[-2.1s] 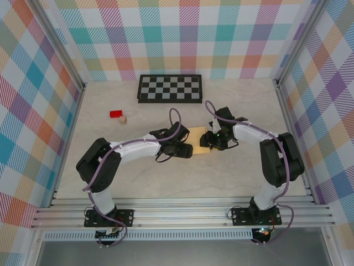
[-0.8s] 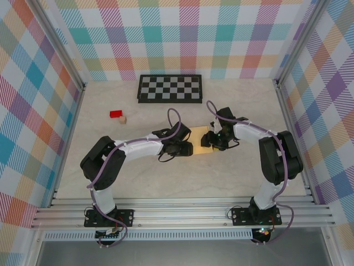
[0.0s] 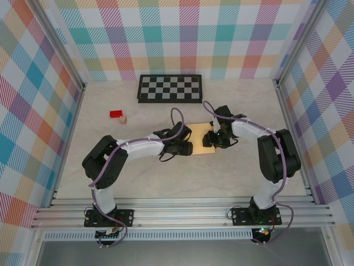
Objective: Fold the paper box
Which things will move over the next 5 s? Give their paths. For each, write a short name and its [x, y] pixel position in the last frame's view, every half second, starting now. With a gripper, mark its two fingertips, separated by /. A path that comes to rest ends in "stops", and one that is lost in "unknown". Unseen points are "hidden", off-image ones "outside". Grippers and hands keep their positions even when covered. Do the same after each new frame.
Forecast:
robot's left gripper: [181, 149]/[189, 150] [181, 149]/[189, 149] [181, 148]/[189, 149] [185, 147]/[191, 147] [184, 146]/[189, 146] [185, 146]/[189, 146] [184, 144]/[188, 145] [183, 142]/[188, 143] [182, 140]/[189, 143] [182, 137]/[191, 139] [179, 138]/[189, 137]
robot's right gripper: [206, 146]/[215, 147] [208, 140]/[219, 140] [205, 132]/[215, 132] stops

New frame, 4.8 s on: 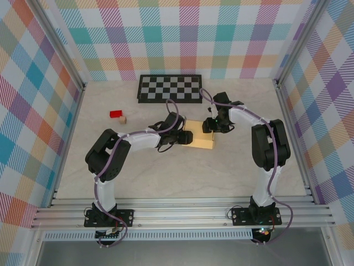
yellow paper box: [199, 135] [198, 135] [198, 135] [198, 135] [198, 135] [197, 135] [198, 135] [197, 135] [194, 134] [191, 133] [191, 133]
robot's left gripper: [181, 137]/[190, 137] [178, 139]/[188, 136] [180, 137]/[185, 135] [180, 137]/[183, 135] [177, 136]/[180, 135] [178, 133]/[188, 131] [184, 129]/[194, 128] [183, 130]/[193, 129] [177, 131]/[190, 130] [173, 126]/[187, 124] [171, 131]/[185, 129]
robot's right gripper: [205, 132]/[214, 131] [205, 132]/[214, 131] [205, 132]/[214, 132] [205, 132]/[214, 132] [206, 132]/[216, 133] [207, 143]/[217, 147] [205, 143]/[213, 147] [206, 145]/[214, 148] [206, 140]/[215, 143] [204, 133]/[213, 135] [202, 135]/[211, 137]

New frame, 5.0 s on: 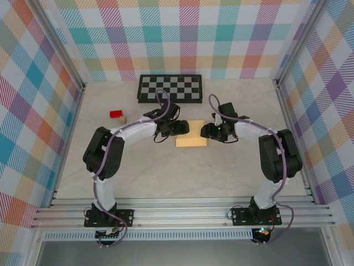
robot's left gripper: [172, 132]/[185, 129] [172, 137]/[185, 135] [173, 138]/[185, 135] stops
robot's right gripper: [202, 135]/[211, 137] [199, 137]/[208, 139] [198, 137]/[206, 140] [197, 139]/[205, 143] [197, 137]/[204, 143] [196, 136]/[203, 142] [195, 136]/[202, 143] [197, 136]/[206, 141] [199, 140]/[205, 142] stops

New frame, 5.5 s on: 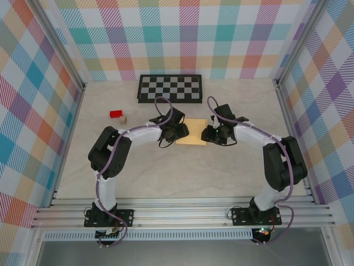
yellow paper box: [191, 131] [191, 130] [190, 129] [189, 130] [188, 131] [187, 132] [186, 137] stops
robot's left gripper: [176, 137]/[185, 133] [176, 137]/[185, 133] [176, 136]/[185, 132] [170, 139]/[182, 135] [172, 112]/[182, 110] [181, 118]/[190, 117] [177, 126]/[186, 125] [179, 127]/[188, 126] [180, 127]/[188, 125] [181, 127]/[188, 124] [180, 129]/[189, 126]
robot's right gripper: [203, 139]/[208, 140] [200, 141]/[204, 142] [200, 137]/[204, 138] [204, 135]/[209, 136] [206, 138]/[211, 140] [201, 143]/[207, 146] [197, 136]/[204, 141] [195, 132]/[201, 137] [195, 128]/[200, 133] [195, 126]/[200, 131] [193, 133]/[200, 138]

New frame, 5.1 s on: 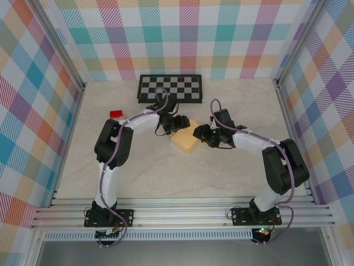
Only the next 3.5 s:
robot's left gripper: [176, 130]/[187, 126] [172, 132]/[183, 127] [174, 137]/[184, 133] [175, 138]/[184, 132] [174, 136]/[183, 130] [175, 130]/[186, 126] [131, 119]/[149, 115] [110, 134]/[129, 130]
robot's right gripper: [194, 135]/[201, 140] [185, 148]/[193, 153] [182, 147]/[189, 152] [182, 144]/[188, 151] [182, 143]/[188, 149] [188, 139]/[196, 145] [231, 120]/[247, 121] [237, 129]/[256, 131]

